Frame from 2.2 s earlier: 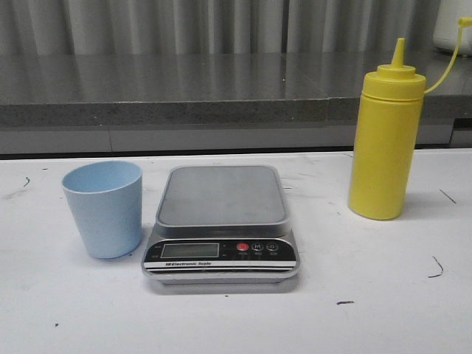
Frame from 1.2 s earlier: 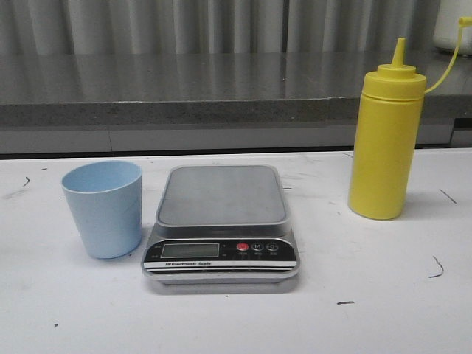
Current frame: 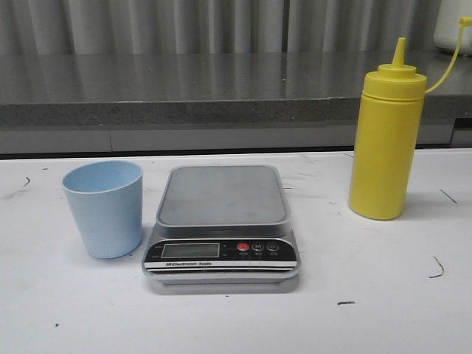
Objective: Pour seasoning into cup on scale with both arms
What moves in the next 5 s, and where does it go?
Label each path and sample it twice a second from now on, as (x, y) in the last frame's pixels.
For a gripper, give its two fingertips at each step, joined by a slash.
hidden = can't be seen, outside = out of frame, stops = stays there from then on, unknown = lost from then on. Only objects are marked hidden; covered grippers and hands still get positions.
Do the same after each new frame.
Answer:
light blue cup: (104, 209) (104, 209) (104, 209) (104, 208) (104, 206) (103, 203) (130, 156) (174, 154) (217, 152) stops
robot's left gripper: outside outside outside outside/(45, 146) (55, 188)/(90, 194) (74, 182)/(76, 182) (104, 97)/(106, 97) (161, 90)/(162, 90) (192, 133)/(194, 133) (176, 123)/(203, 124) (90, 21)/(122, 20)

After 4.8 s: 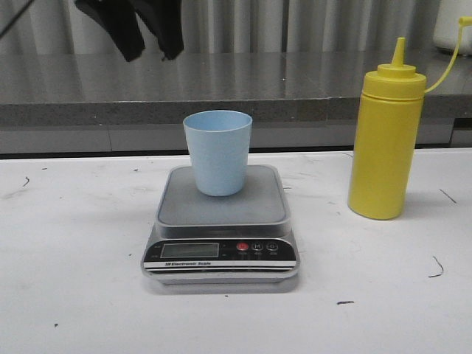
robot's left gripper: (137, 54)/(167, 54) outside outside stops
robot's right gripper: outside outside outside outside outside outside outside outside (446, 163)/outside (387, 172)/(441, 166) (347, 157)/(395, 154)

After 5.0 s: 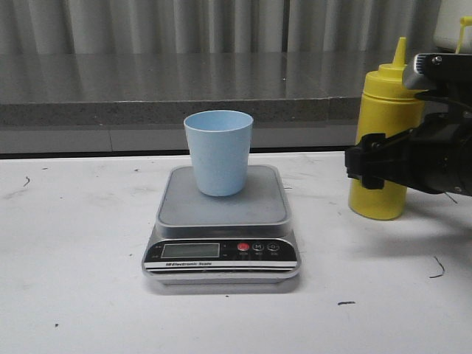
yellow squeeze bottle: (386, 139) (381, 136) (389, 93) (393, 43) (370, 61) (347, 80) (328, 53) (323, 47) (326, 58) (361, 66) (388, 61)
robot's right gripper: (347, 157)/(394, 154) (335, 155)/(373, 153) (343, 122)/(382, 116) (361, 76)/(393, 50) (351, 99)/(362, 61) (351, 106)/(346, 66) (331, 65)/(313, 27) (330, 63)/(311, 25) (326, 83)/(327, 43) (352, 108)/(375, 73) (387, 61)/(428, 40)

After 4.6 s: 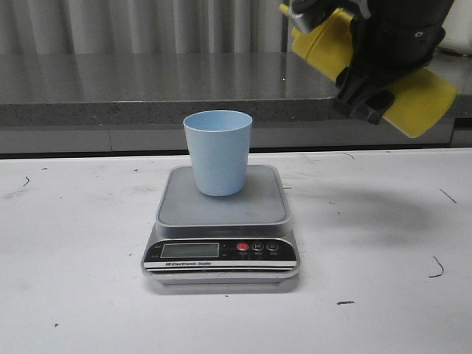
yellow squeeze bottle: (370, 68) (393, 60) (412, 58) (414, 82) (416, 106) (408, 123) (406, 138) stops
robot's right gripper: (355, 100)/(383, 68) (391, 54)/(433, 36) (379, 91)/(421, 79) (374, 107)/(410, 102) (367, 134)/(402, 126) (360, 150)/(394, 143) (356, 157)/(394, 149) (376, 148)/(419, 141) (450, 184)/outside outside outside

